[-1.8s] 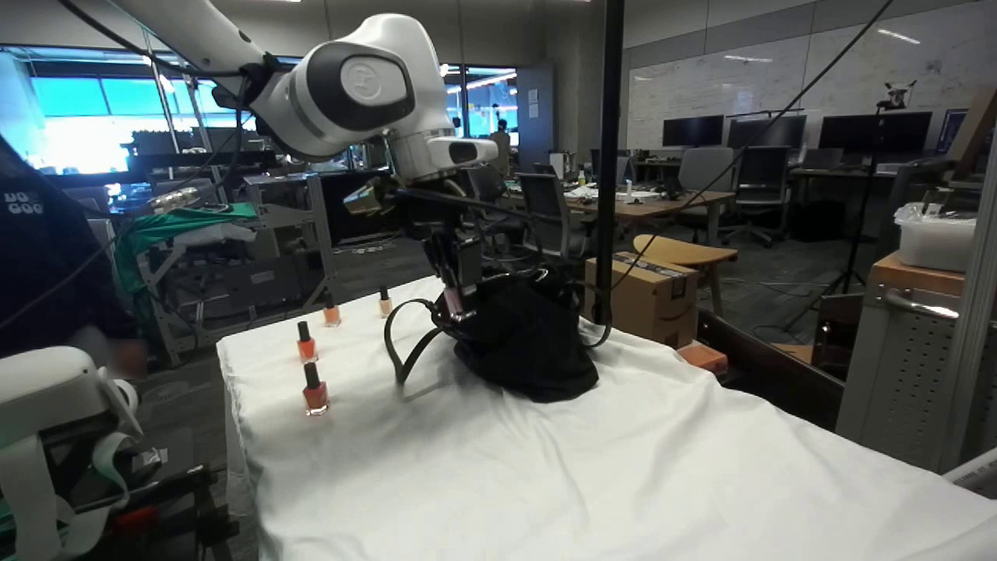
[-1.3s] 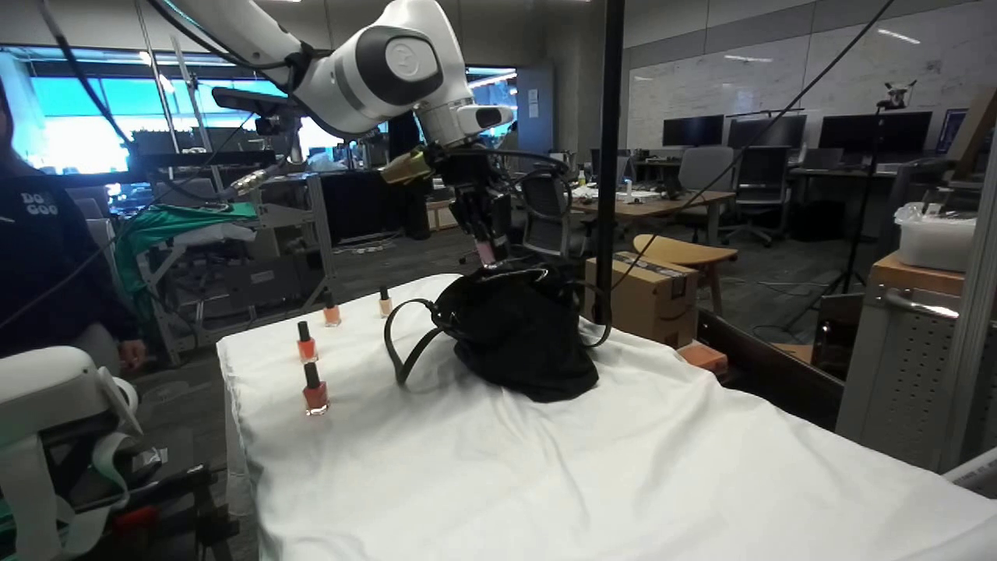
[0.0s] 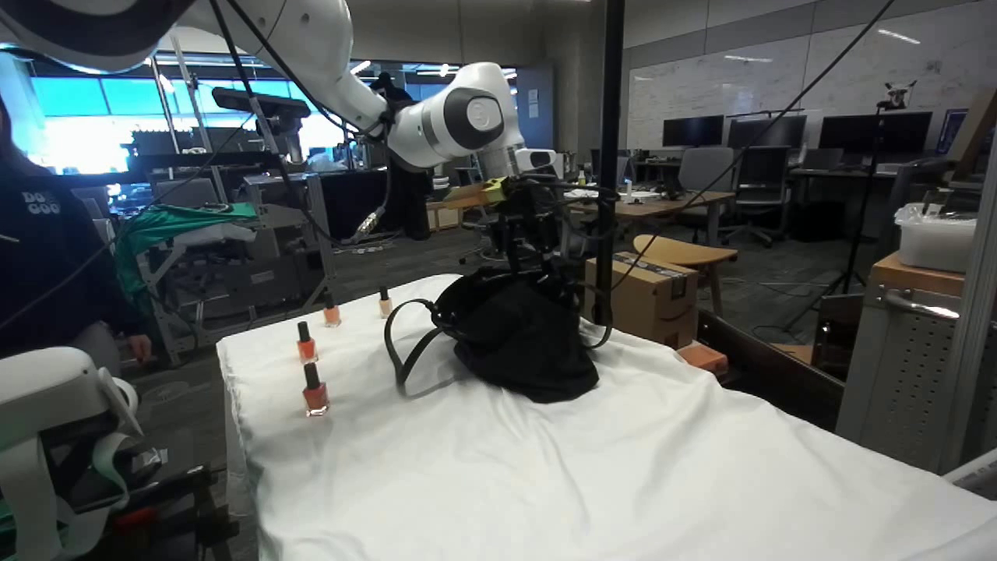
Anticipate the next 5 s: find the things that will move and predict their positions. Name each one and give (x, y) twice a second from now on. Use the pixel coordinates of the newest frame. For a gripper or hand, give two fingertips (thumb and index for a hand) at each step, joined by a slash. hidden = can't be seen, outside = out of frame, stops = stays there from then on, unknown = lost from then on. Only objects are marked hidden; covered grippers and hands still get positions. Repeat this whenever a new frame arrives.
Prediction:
human hand: (150, 351)/(145, 363) (107, 354)/(101, 366) (74, 349)/(67, 357) (73, 343)/(67, 351) (94, 340)/(88, 351) (99, 340)/(92, 352) (101, 341)/(94, 353) (109, 343)/(101, 357) stops
gripper: (549, 272)/(519, 273) (547, 267)/(511, 268) (503, 266)/(470, 263) (436, 293)/(411, 282) (382, 329)/(370, 309) (352, 362)/(350, 335) (331, 381)/(341, 350) (306, 389)/(329, 359) (297, 396)/(324, 367) (315, 416)/(337, 384) (326, 416)/(347, 383)

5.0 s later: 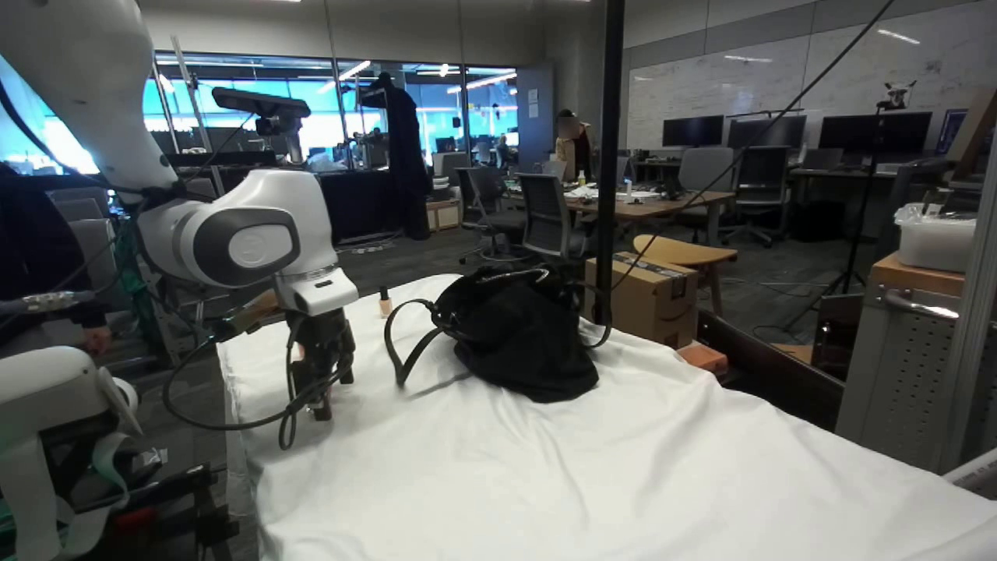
red nail polish bottle: (315, 393) (315, 393) (315, 393) (315, 393) (315, 393) (315, 393) (315, 393) (315, 393) (315, 394) (314, 391) (339, 365)
gripper: (326, 416)/(347, 383) (315, 412)/(333, 379) (303, 418)/(321, 386) (315, 418)/(331, 386) (316, 409)/(330, 379) (311, 408)/(324, 378) (309, 414)/(324, 383) (311, 413)/(325, 382) (315, 412)/(323, 393) (311, 413)/(318, 399) (339, 386)/(342, 377)

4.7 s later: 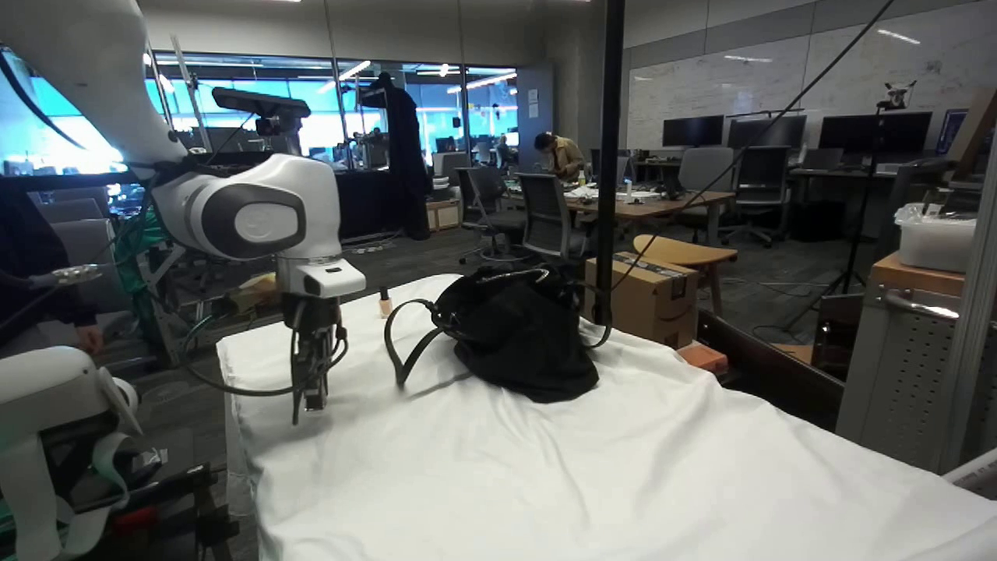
red nail polish bottle: (313, 388) (361, 345) (410, 302) (451, 285) (488, 275) hidden hidden hidden hidden hidden hidden
gripper: (316, 407)/(321, 394) (367, 360)/(368, 353) (417, 316)/(413, 312) (460, 296)/(454, 293) (503, 291)/(497, 287) (527, 295)/(522, 290) (530, 299)/(521, 288) (484, 306)/(476, 294) (408, 312)/(406, 298) (355, 318)/(353, 303) (336, 325)/(329, 309)

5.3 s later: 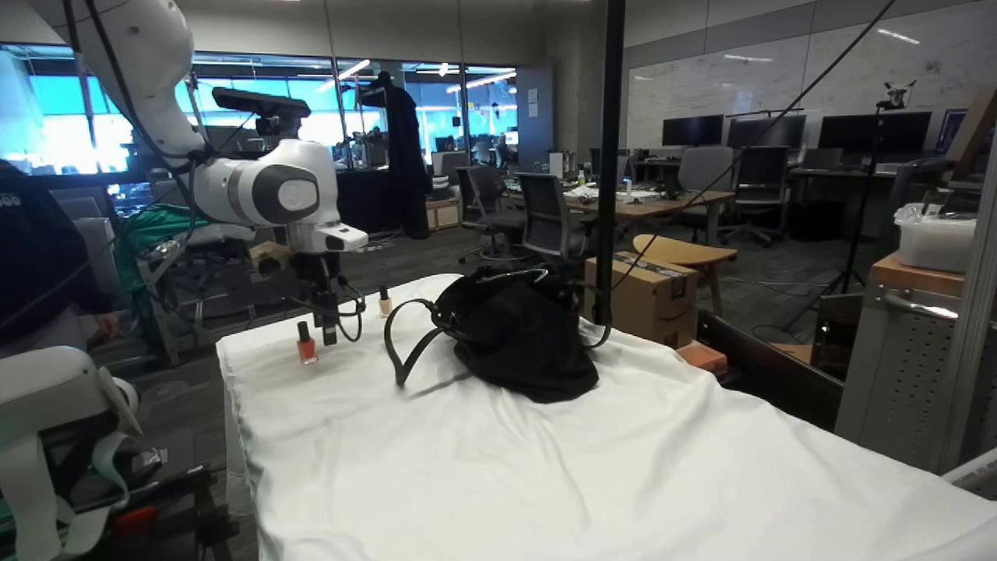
gripper: (332, 342)/(322, 326) (323, 360)/(312, 344) (325, 368)/(310, 352) (331, 366)/(313, 351) (335, 345)/(315, 333) (329, 343)/(310, 333) (332, 351)/(312, 343) (338, 360)/(316, 351) (339, 362)/(317, 353) (338, 351)/(315, 344) (329, 344)/(306, 337)

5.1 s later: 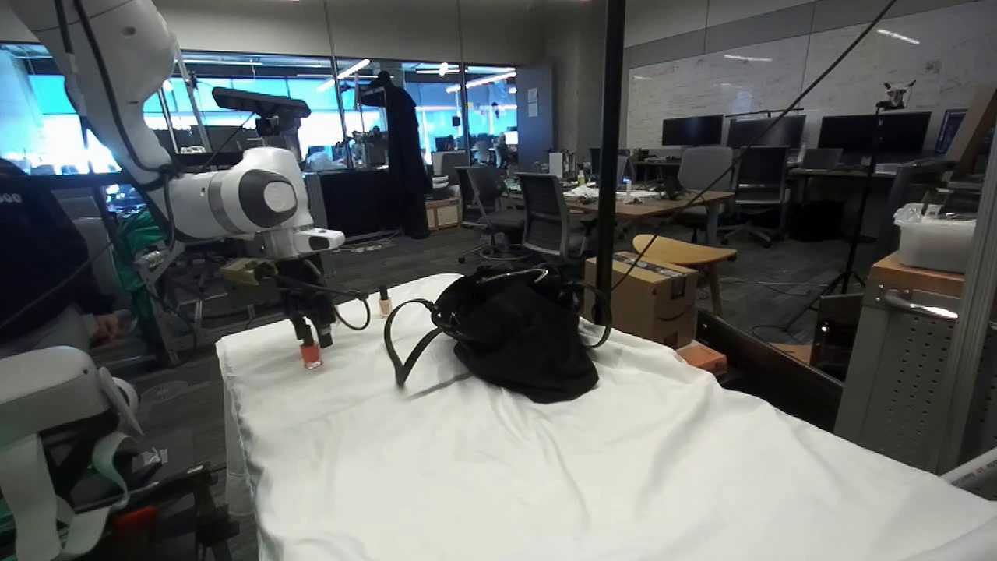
orange nail polish bottle: (310, 351) (310, 351) (310, 351) (310, 351) (310, 351) (311, 352) (351, 329) (400, 300) (449, 271) (499, 265) hidden
human hand: (118, 327)/(112, 340) (120, 326)/(114, 338) (121, 325)/(115, 337) (122, 324)/(115, 337) (122, 325)/(115, 338) (120, 328)/(114, 341) (128, 327)/(122, 339) (138, 325)/(133, 337) (148, 323)/(143, 335) stops
gripper: (327, 344)/(305, 337) (323, 346)/(300, 339) (321, 353)/(298, 345) (324, 359)/(301, 351) (322, 362)/(305, 357) (320, 363)/(309, 360) (336, 349)/(327, 344) (376, 312)/(369, 308) (454, 283)/(445, 280) (520, 282)/(509, 280) (546, 282)/(526, 279)

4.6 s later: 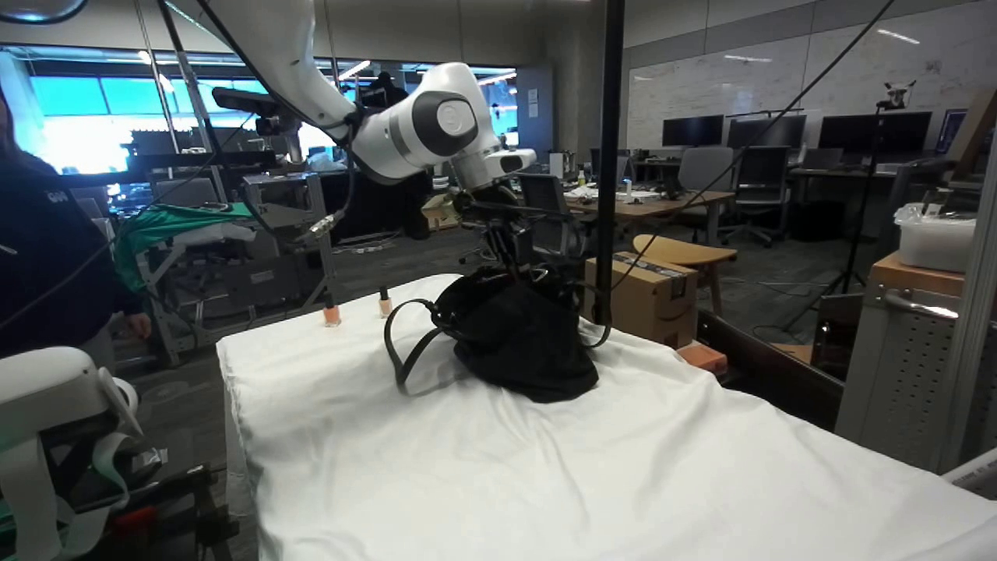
human hand: (150, 326)/(145, 338) (146, 326)/(141, 339) (142, 327)/(137, 340) (119, 328)/(115, 340) (97, 329)/(93, 341) (77, 330)/(72, 341) (84, 323)/(77, 334) (91, 318)/(83, 329) (95, 317)/(88, 330) stops
gripper: (527, 283)/(516, 281) (548, 281)/(525, 278) (545, 276)/(518, 273) (507, 275)/(482, 273) (452, 280)/(431, 277) (414, 288)/(396, 283) (382, 303)/(367, 294) (376, 304)/(365, 291) (355, 306)/(348, 291) (339, 306)/(335, 292) (336, 318)/(333, 302)

